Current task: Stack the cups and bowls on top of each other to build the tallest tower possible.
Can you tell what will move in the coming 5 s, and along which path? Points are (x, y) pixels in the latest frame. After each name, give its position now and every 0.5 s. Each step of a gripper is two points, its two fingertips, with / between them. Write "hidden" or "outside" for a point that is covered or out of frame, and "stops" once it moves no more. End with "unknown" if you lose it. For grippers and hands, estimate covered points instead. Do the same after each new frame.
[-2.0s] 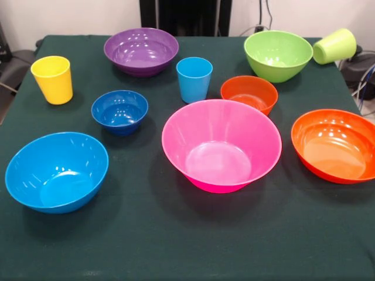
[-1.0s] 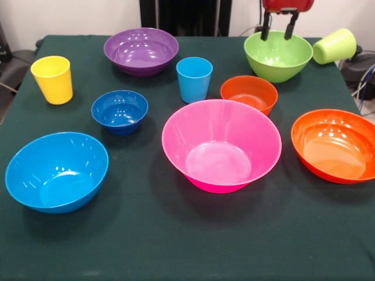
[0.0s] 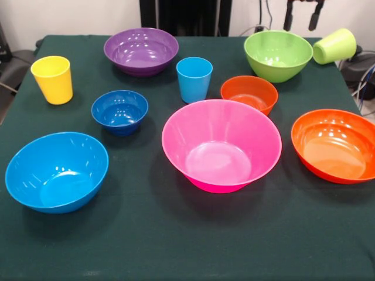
gripper: (311, 30)/(292, 30) (304, 41)/(286, 41) (301, 51)/(284, 52) (305, 50)/(289, 51) (314, 43)/(296, 43) (322, 50)/(305, 50) (320, 57)/(303, 58) (317, 63)/(301, 63) (309, 64)/(307, 64) stops

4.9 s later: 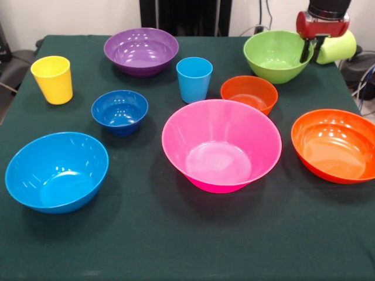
green bowl: (278, 56) (276, 60) (275, 63) (273, 63) (272, 59) (270, 54) (272, 51) (270, 51) (274, 51) (274, 39) (270, 26)
small orange bowl: (249, 98) (249, 99) (246, 103) stops
gripper: (310, 64)/(309, 64) (309, 63)/(309, 63) (307, 63)/(307, 63) (309, 65)/(309, 65) (307, 58)/(307, 58) (307, 53)/(307, 53) (310, 48)/(310, 48) (308, 49)/(308, 49) (312, 49)/(312, 49) (315, 37)/(315, 37) (312, 21)/(312, 21)

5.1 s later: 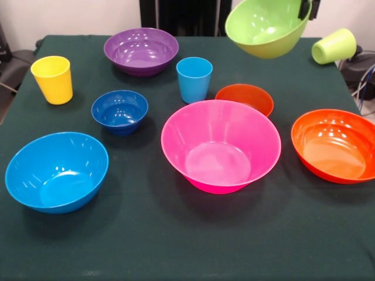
green bowl: (268, 24) (253, 25) (242, 31) (236, 31) (228, 33) (226, 37) (228, 35) (208, 39) (188, 49) (171, 60) (152, 74)
gripper: (294, 22)/(294, 22) (285, 27)/(285, 27) (277, 28)/(277, 28) (271, 31)/(271, 31) (275, 32)/(275, 32) (275, 27)/(275, 27) (254, 33)/(254, 33) (236, 44)/(236, 44) (218, 55)/(218, 55) (199, 66)/(199, 66) (183, 82)/(183, 82)

